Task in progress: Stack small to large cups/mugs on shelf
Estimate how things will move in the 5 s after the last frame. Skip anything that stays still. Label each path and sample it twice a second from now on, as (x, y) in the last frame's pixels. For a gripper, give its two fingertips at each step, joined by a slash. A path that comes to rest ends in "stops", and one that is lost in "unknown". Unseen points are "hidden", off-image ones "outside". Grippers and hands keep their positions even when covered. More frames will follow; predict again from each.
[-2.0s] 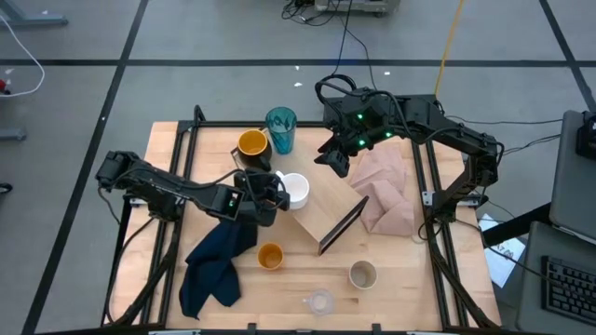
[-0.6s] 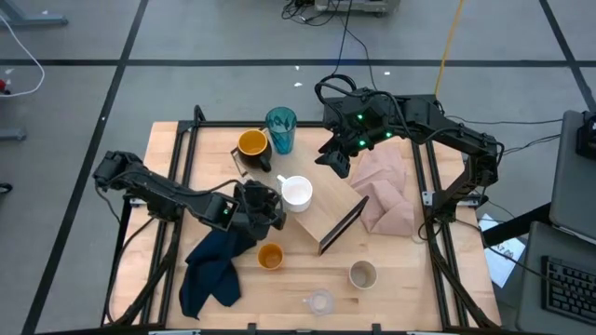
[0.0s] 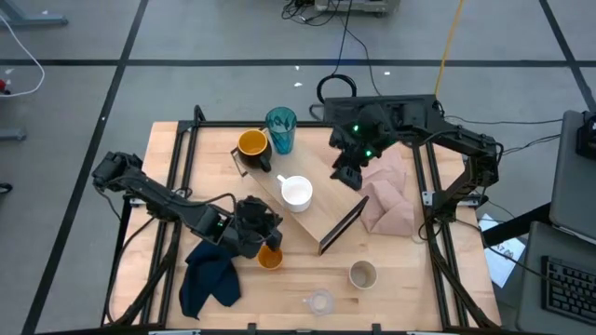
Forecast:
white mug: (296, 193) (296, 193) (296, 193) (295, 192) (294, 191) (291, 190) (288, 188) stops
robot's left gripper: (279, 214)/(283, 217) (289, 234)/(292, 237) (294, 243)/(296, 246) (294, 243)/(296, 246) (294, 243)/(296, 246) (294, 243)/(296, 246) (294, 243)/(296, 246) (294, 244)/(296, 247) (294, 244)/(296, 247) (298, 241)/(300, 244) (303, 244)/(305, 247)
robot's right gripper: (331, 178)/(333, 169) (324, 217)/(324, 217) (317, 215)/(317, 215) (311, 207)/(311, 207) (310, 202)/(310, 202) (307, 201)/(307, 201) (303, 197)/(303, 197) (301, 195)/(301, 195) (316, 201)/(316, 201) (340, 202)/(340, 201) (372, 253)/(371, 241)

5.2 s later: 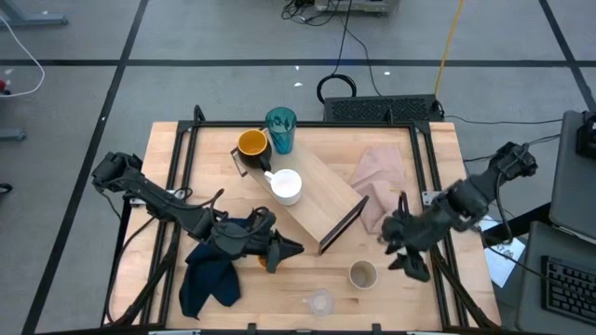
orange cup: (270, 256) (270, 256) (270, 256) (270, 256) (270, 256) (270, 256) (270, 256) (270, 260) (270, 269) (279, 280) (289, 291)
robot's left gripper: (303, 247)/(304, 250) (294, 260)/(296, 263) (278, 269)/(280, 272) (260, 247)/(262, 250) (257, 240)/(260, 244) (261, 243)/(263, 247) (261, 247)/(263, 250) (262, 250)/(265, 254) (267, 257)/(267, 257) (276, 268)/(276, 269) (284, 276)/(284, 276)
robot's right gripper: (388, 268)/(386, 255) (382, 278)/(383, 265) (374, 277)/(376, 266) (364, 268)/(367, 257) (361, 268)/(364, 257) (360, 267)/(363, 256) (359, 266)/(363, 256) (359, 266)/(363, 256) (359, 267)/(362, 256) (349, 272)/(351, 261) (337, 280)/(330, 269)

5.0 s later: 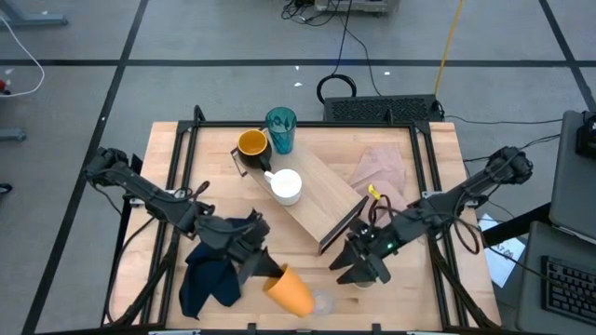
orange cup: (289, 291) (289, 293) (296, 296) (304, 292) (308, 285) (312, 278) (309, 283) (309, 285) stops
robot's left gripper: (284, 276)/(284, 276) (284, 281)/(284, 281) (288, 287)/(288, 287) (298, 277)/(298, 277) (300, 273)/(300, 273) (305, 265)/(305, 265) (300, 274)/(300, 274) stops
robot's right gripper: (337, 280)/(330, 269) (334, 305)/(326, 296) (318, 296)/(312, 288) (322, 301)/(316, 293) (323, 302)/(316, 294) (323, 304)/(317, 297) (323, 311)/(316, 306) (325, 311)/(317, 306) (322, 307)/(314, 302) stops

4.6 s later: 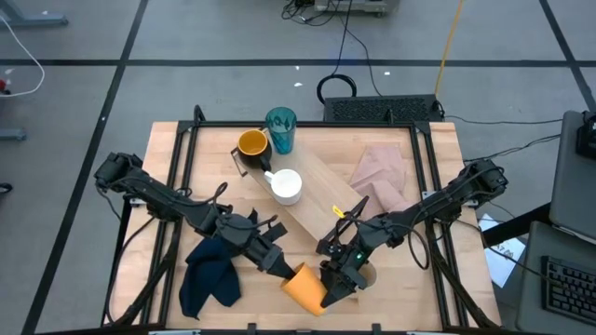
orange cup: (305, 289) (305, 288) (309, 292) (308, 279) (303, 220) (310, 174) (318, 142) (318, 147) (315, 152) (310, 161) (308, 163)
robot's left gripper: (297, 280)/(298, 281) (298, 279)/(299, 279) (293, 268)/(294, 268) (267, 233)/(267, 233) (251, 197)/(250, 197) (251, 194)/(250, 194) (249, 188)/(249, 189) stops
robot's right gripper: (320, 304)/(314, 300) (322, 305)/(315, 301) (325, 307)/(317, 303) (325, 296)/(314, 291) (312, 241)/(302, 232) (315, 189)/(314, 176) (314, 159)/(320, 144) (313, 163)/(321, 150) (314, 169)/(321, 156) (309, 178)/(315, 165) (307, 179)/(313, 165)

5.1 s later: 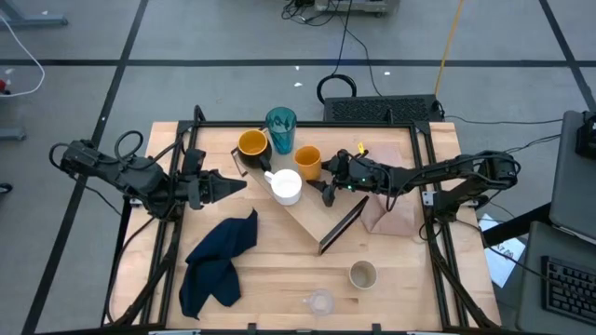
robot's right gripper: (307, 179)/(313, 165) (307, 180)/(314, 165) (306, 181)/(313, 167) (306, 181)/(313, 167) (307, 181)/(314, 167) (307, 185)/(314, 168) (313, 187)/(321, 168) (326, 184)/(331, 166) (353, 219)/(346, 207) (367, 263)/(354, 248) (370, 283)/(371, 259)

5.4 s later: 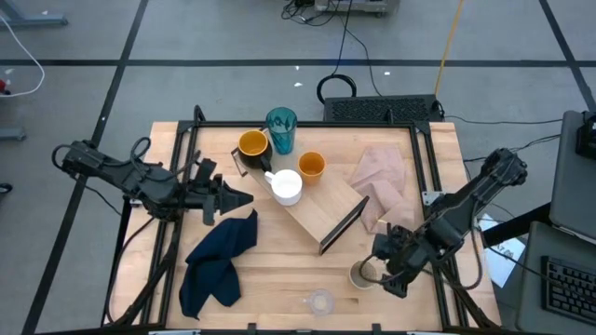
beige cup: (362, 274) (362, 274) (364, 274) (369, 274) (369, 276) (360, 282) (347, 301) (329, 308) (312, 298) (305, 287) (304, 283)
robot's left gripper: (254, 198)/(253, 199) (264, 212)/(264, 213) (261, 220)/(261, 221) (261, 220)/(261, 221) (261, 220)/(261, 221) (265, 234)/(263, 237) (285, 273)/(281, 280) (295, 277)/(292, 284) (293, 282)/(288, 291) stops
robot's right gripper: (379, 283)/(385, 258) (368, 269)/(376, 244) (373, 272)/(380, 248) (374, 264)/(375, 261) (372, 264)/(372, 264) (363, 266)/(363, 266) (354, 280)/(354, 280) (333, 292)/(333, 292) (311, 276)/(311, 276) (308, 264)/(308, 264) (306, 262)/(306, 262)

